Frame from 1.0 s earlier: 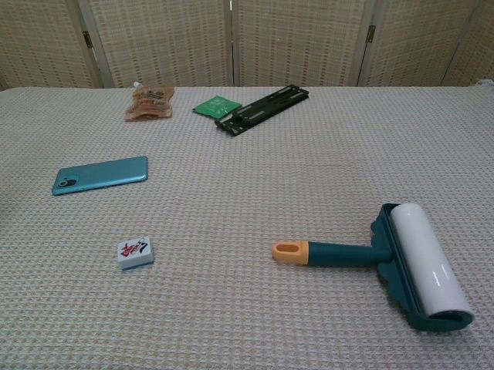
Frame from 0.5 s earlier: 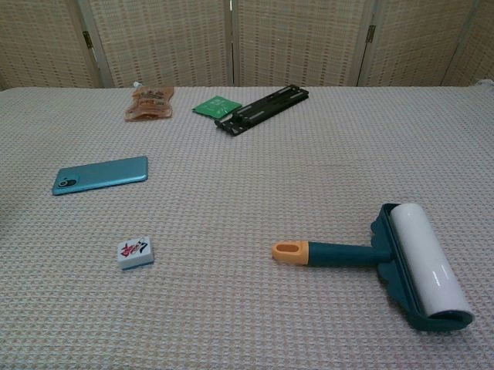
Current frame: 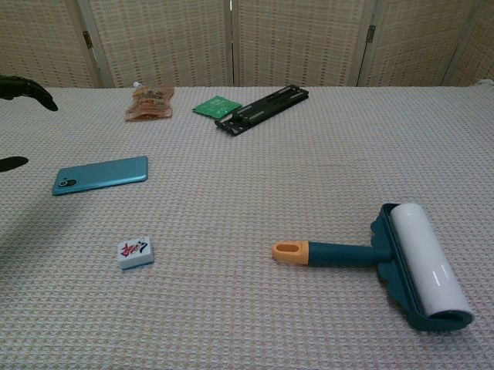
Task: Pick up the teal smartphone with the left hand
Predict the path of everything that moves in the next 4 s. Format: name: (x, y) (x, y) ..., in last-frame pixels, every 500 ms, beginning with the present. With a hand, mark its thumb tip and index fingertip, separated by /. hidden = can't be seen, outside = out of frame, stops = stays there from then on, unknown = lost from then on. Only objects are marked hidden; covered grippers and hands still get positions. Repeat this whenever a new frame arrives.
teal smartphone: (101, 175) (101, 175) (101, 175) (101, 175) (102, 176) (101, 173) (102, 170) (96, 163) (87, 160)
left robot hand: (28, 160)/(56, 109) (83, 179)/(107, 140) (90, 191)/(109, 158) (96, 196)/(114, 162) (100, 194)/(116, 163) (98, 190)/(112, 161) (97, 185)/(112, 160) (75, 173)/(98, 156) (66, 155)/(85, 142)

